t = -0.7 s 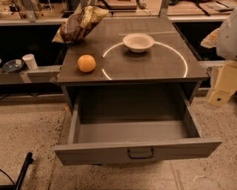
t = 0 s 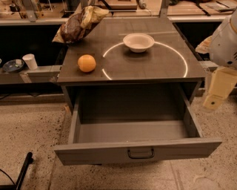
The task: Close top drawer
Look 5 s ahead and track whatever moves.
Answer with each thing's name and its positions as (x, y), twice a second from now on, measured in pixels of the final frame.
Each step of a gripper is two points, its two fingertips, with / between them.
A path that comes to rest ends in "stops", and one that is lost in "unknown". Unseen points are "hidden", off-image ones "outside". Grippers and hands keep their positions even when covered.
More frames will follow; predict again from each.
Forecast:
robot gripper with tan fingers: (196, 50)/(206, 110) (188, 78)/(195, 120) (180, 106)/(184, 129) (173, 129)/(174, 137) (168, 139)/(170, 143) (167, 146)/(169, 151) (170, 154)/(172, 158) (170, 156)/(172, 160) (170, 158)/(172, 162) (170, 159)/(173, 164) (169, 151)/(174, 177)

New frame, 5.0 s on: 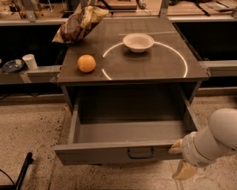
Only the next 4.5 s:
gray drawer with black handle: (136, 127) (135, 120) (134, 117) (134, 116) (134, 116) (133, 113) (133, 110) (133, 108) (132, 106) (132, 103)
robot gripper with tan fingers: (169, 151)/(174, 177) (171, 138)/(180, 187) (170, 135)/(177, 185) (166, 137)/(170, 176) (159, 139)/(161, 162) (157, 133)/(158, 161) (156, 127)/(155, 160) (153, 123)/(152, 153) (155, 120)/(151, 148) (159, 113)/(153, 151)

